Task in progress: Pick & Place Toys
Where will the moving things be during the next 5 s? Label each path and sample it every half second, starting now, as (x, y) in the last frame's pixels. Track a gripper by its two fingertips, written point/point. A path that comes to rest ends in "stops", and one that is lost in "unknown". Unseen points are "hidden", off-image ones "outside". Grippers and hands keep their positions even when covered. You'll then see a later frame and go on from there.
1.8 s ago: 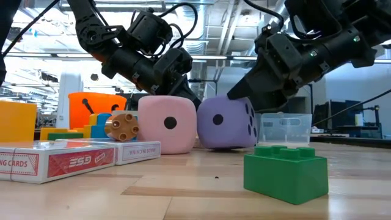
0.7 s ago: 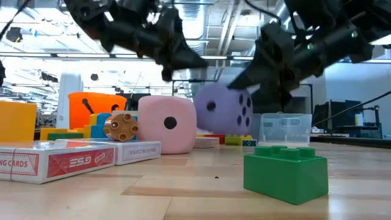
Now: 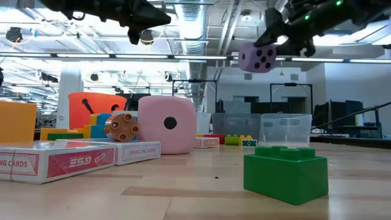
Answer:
purple foam die: (257, 58) (247, 83) (232, 82) (231, 102) (230, 122) (232, 125) (235, 127) stops
pink foam die: (167, 125) (167, 125) (167, 125) (167, 125) (167, 125) (167, 125) (167, 125) (170, 125) (184, 125) (194, 124) (200, 124)
blue building block: (114, 128) (114, 128) (114, 128) (114, 128) (114, 128) (114, 128) (114, 128) (118, 128) (135, 129) (146, 130) (152, 131)
robot's left gripper: (170, 21)/(170, 21) (171, 17)/(171, 17) (171, 16)/(171, 16) (171, 16)/(171, 16) (171, 16)/(171, 16) (170, 19)/(170, 19) (150, 63)/(150, 63) (131, 110)/(131, 110) (173, 117)/(173, 117) (177, 113)/(177, 113) (190, 111)/(190, 111)
robot's right gripper: (255, 46)/(268, 54) (244, 72)/(256, 78) (230, 70)/(242, 78) (230, 68)/(243, 75) (229, 68)/(245, 76) (219, 58)/(232, 71) (226, 80)/(236, 89) (205, 98)/(212, 100) (205, 103)/(207, 109) (211, 117)/(216, 124) (208, 116)/(220, 126)

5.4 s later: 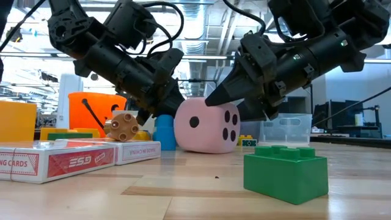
pink foam die: (206, 125) (210, 93) (214, 60) (228, 80) (242, 101) (242, 108) (239, 111) (236, 113) (238, 121) (241, 127) (241, 127)
robot's left gripper: (198, 116)/(198, 116) (183, 101)/(183, 101) (154, 0)/(154, 0) outside outside outside outside outside outside outside outside
robot's right gripper: (208, 117)/(224, 129) (203, 104)/(216, 116) (214, 46)/(227, 58) (236, 72)/(250, 80) (237, 93)/(251, 100) (237, 98)/(252, 104) (229, 101)/(246, 107) (227, 99)/(245, 105) (227, 99)/(244, 104) (218, 67)/(230, 75) (238, 40)/(234, 62)

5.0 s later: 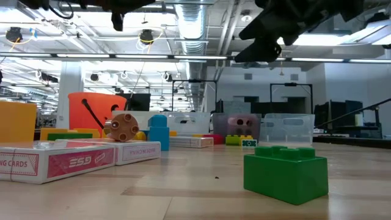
robot's left gripper: outside outside (171, 0)/(171, 0) (171, 5)/(171, 5) (171, 8)/(171, 8) (171, 5)/(171, 5) stops
robot's right gripper: (238, 40)/(234, 62) (220, 105)/(238, 107) (204, 130)/(224, 127) (198, 138)/(217, 136) (195, 139)/(213, 139) (183, 130)/(203, 132) (190, 143)/(210, 142) (190, 143)/(209, 144) (191, 143)/(209, 143) (192, 145)/(204, 145) (189, 148)/(197, 148)

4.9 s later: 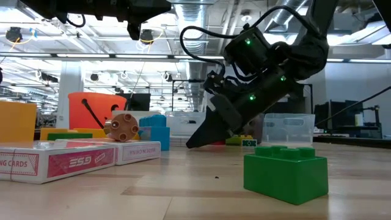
robot's left gripper: (171, 5)/(171, 5) (170, 9)/(170, 9) (170, 13)/(170, 13) (170, 13)/(170, 13) (170, 13)/(170, 13) (170, 13)/(170, 13) (170, 12)/(170, 12) stops
robot's right gripper: (189, 149)/(196, 149) (194, 147)/(203, 142) (197, 150)/(207, 145) (190, 144)/(204, 141) (188, 141)/(201, 138) (186, 138)/(196, 138) (185, 138)/(195, 140) (176, 133)/(189, 133) (185, 143)/(198, 141) (183, 141)/(194, 140) (178, 135)/(189, 136)

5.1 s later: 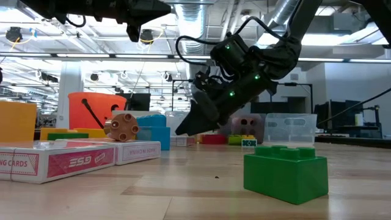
red and white playing card box: (177, 141) (173, 141) (193, 119) (213, 96) (249, 89) (276, 103) (293, 132) (297, 139) stops
robot's left gripper: (171, 8)/(171, 8) (171, 8)/(171, 8) (170, 10)/(170, 10) (170, 7)/(170, 7) outside outside outside outside outside stops
robot's right gripper: (176, 133)/(188, 134) (160, 156)/(174, 153) (164, 157)/(176, 155) (188, 108)/(201, 107) (248, 94)/(262, 87) (265, 100)/(281, 93) (268, 107)/(284, 99) (275, 50)/(295, 53) (269, 97)/(288, 110) (234, 135)/(261, 141) (228, 143)/(254, 148)

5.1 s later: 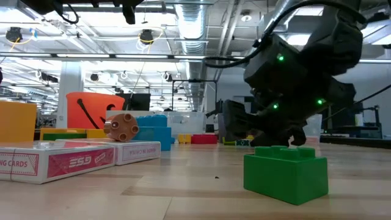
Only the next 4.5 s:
robot's right gripper: (233, 146)/(257, 150) (249, 149)/(273, 154) (247, 144)/(271, 148) (255, 148)/(280, 153) (241, 151)/(264, 147) (233, 156)/(242, 140) (308, 138)/(294, 128) (379, 73)/(308, 101) (384, 90)/(303, 112) (351, 167)/(265, 165)

